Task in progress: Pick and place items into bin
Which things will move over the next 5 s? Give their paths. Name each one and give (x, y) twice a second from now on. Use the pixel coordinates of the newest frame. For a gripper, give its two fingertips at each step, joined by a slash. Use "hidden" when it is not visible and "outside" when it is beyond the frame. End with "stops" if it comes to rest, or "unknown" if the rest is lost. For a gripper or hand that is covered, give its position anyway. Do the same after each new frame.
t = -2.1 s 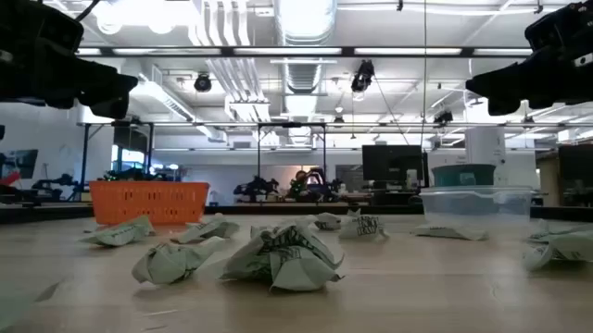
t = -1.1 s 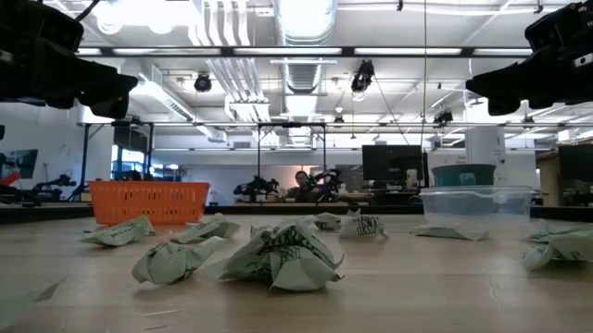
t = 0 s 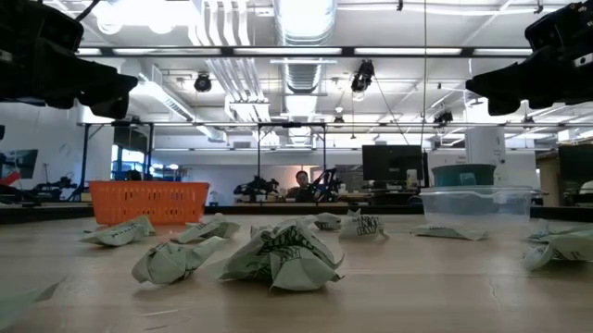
robot's left gripper: (133, 97)/(116, 92) (133, 97)/(116, 92) (133, 97)/(116, 92) (135, 82)/(119, 75) (141, 60)/(126, 53) (142, 71)/(127, 64) (153, 64)/(144, 56) (137, 66)/(119, 54) (172, 79)/(155, 72) (214, 166)/(201, 169) (223, 190)/(212, 195)
robot's right gripper: (471, 84)/(467, 87) (471, 84)/(467, 87) (472, 84)/(467, 87) (471, 80)/(466, 82) (470, 64)/(466, 70) (469, 75)/(465, 80) (467, 87)/(462, 91) (465, 112)/(460, 115) stops

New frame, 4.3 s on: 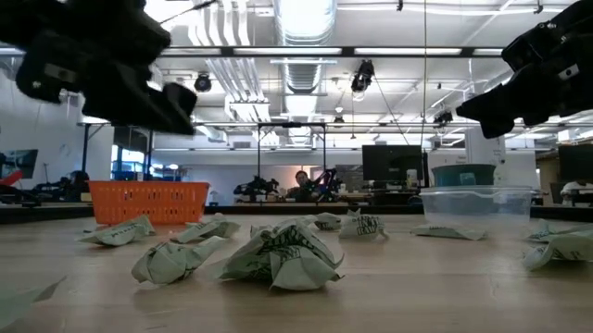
crumpled paper wrapper: (197, 232) (197, 232) (197, 232) (197, 232) (196, 232) (196, 229) (218, 177) (184, 146) (156, 146) hidden hidden
robot's left gripper: (191, 141)/(174, 138) (220, 174)/(207, 177) (221, 201)/(211, 206) (228, 210)/(218, 215) (219, 227)/(207, 235) (206, 234)/(205, 235) (232, 180)/(232, 180) (190, 143)/(190, 143) (164, 147)/(164, 147) (164, 148)/(164, 155) (176, 138)/(174, 142)
robot's right gripper: (461, 110)/(457, 113) (461, 110)/(457, 114) (461, 110)/(456, 113) (460, 108)/(456, 112) (460, 109)/(456, 112) (460, 109)/(456, 112) (460, 109)/(456, 112) (460, 110)/(456, 113) (460, 108)/(455, 111) (458, 106)/(454, 110) (470, 99)/(463, 104)

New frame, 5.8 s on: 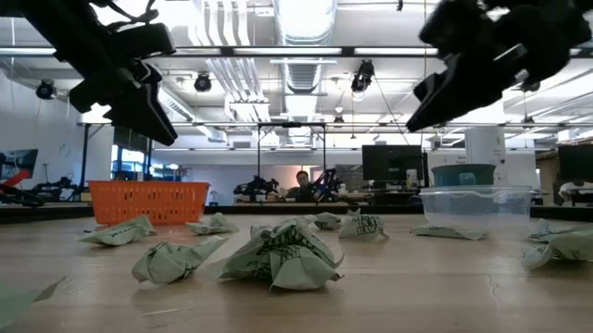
flattened paper wrapper: (449, 232) (449, 232) (449, 232) (450, 232) (451, 231) (443, 208) (435, 180) (426, 151) (458, 147) (478, 154) (481, 174)
robot's right gripper: (412, 129)/(408, 131) (415, 171)/(414, 169) (424, 200)/(420, 195) (438, 227)/(434, 218) (439, 236)/(435, 230) (436, 234)/(436, 234) (418, 214)/(418, 214) (418, 152)/(418, 152) (457, 152)/(457, 151) (470, 157)/(470, 157) (466, 161)/(466, 160)

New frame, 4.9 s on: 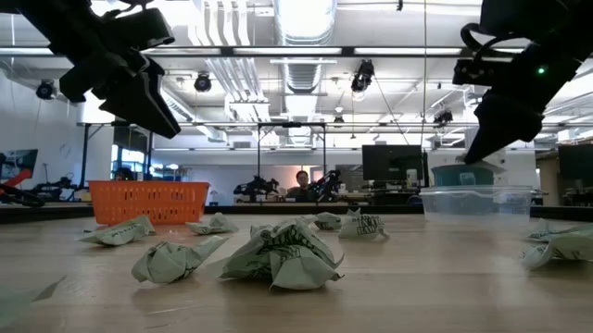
flattened paper wrapper: (479, 164) (489, 217) stops
crumpled paper wrapper: (128, 228) (128, 228) (128, 228) (128, 228) (127, 227) (125, 227) (124, 222) (133, 193) (143, 164) (148, 146) hidden
robot's left gripper: (178, 130)/(174, 133) (177, 130)/(174, 134) (150, 152)/(140, 150) (144, 200)/(131, 204) (139, 220)/(126, 225) (133, 224)/(130, 225) (141, 215)/(141, 215) (191, 154)/(191, 154) (183, 128)/(183, 128) (157, 143)/(157, 143) (154, 143)/(154, 148)
robot's right gripper: (467, 161)/(467, 160) (463, 161)/(466, 156) (451, 157)/(452, 153) (451, 158)/(452, 154) (450, 157)/(451, 154) (449, 157)/(450, 154) (449, 156)/(449, 153) (448, 156)/(448, 153) (447, 155)/(447, 153) (442, 152)/(443, 150) (418, 132)/(415, 134)

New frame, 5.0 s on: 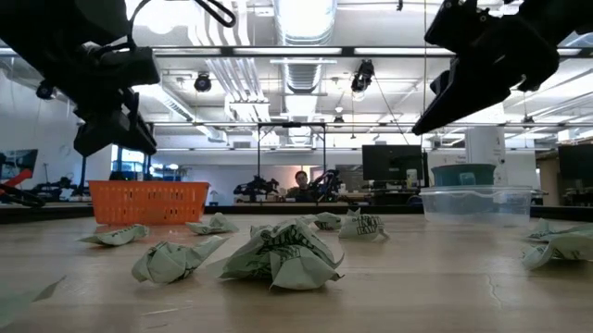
small crumpled paper wrapper: (354, 219) (354, 219) (354, 219) (354, 219) (354, 219) (355, 219) (355, 219) (384, 184) (434, 164) (461, 176) (466, 186)
robot's left gripper: (154, 143)/(154, 148) (162, 131)/(162, 139) (166, 119)/(163, 126) stops
robot's right gripper: (418, 132)/(415, 134) (412, 143)/(406, 145) (369, 201)/(364, 198) (363, 210)/(358, 206) (359, 217)/(355, 213) (361, 225)/(357, 223) (354, 220)/(354, 220) (369, 181)/(369, 181) (432, 163)/(432, 163) (465, 179)/(465, 179) (472, 180)/(473, 178)

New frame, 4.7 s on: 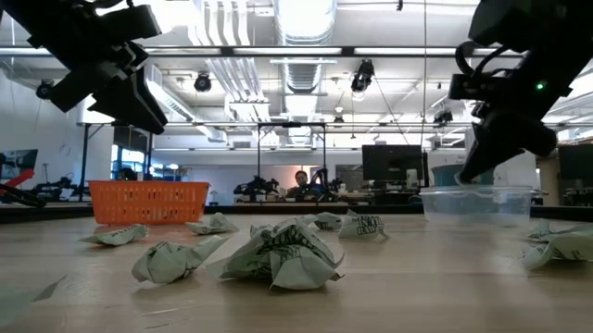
small crumpled paper wrapper: (466, 179) (466, 191) (465, 204) (465, 209) stops
crumpled paper wrapper: (213, 225) (213, 225) (213, 225) (213, 225) (213, 225) (214, 224) (216, 223) (222, 210) (232, 162) (188, 156) (152, 152)
robot's left gripper: (165, 122)/(162, 129) (166, 125)/(163, 131) (184, 146)/(175, 150) (212, 184)/(209, 187) (217, 210)/(214, 213) (219, 226)/(217, 230) (220, 227)/(217, 229) (222, 222)/(222, 222) (240, 143)/(240, 144) (180, 137)/(180, 137) (154, 154)/(154, 154)
robot's right gripper: (463, 177)/(463, 177) (472, 180)/(472, 175) (455, 165)/(455, 161) (432, 150)/(431, 147) (432, 149)/(431, 147) (432, 149)/(431, 147) (432, 149)/(431, 147) (432, 149)/(431, 147) (432, 149)/(431, 147) (432, 149)/(431, 147) (426, 144)/(425, 143)

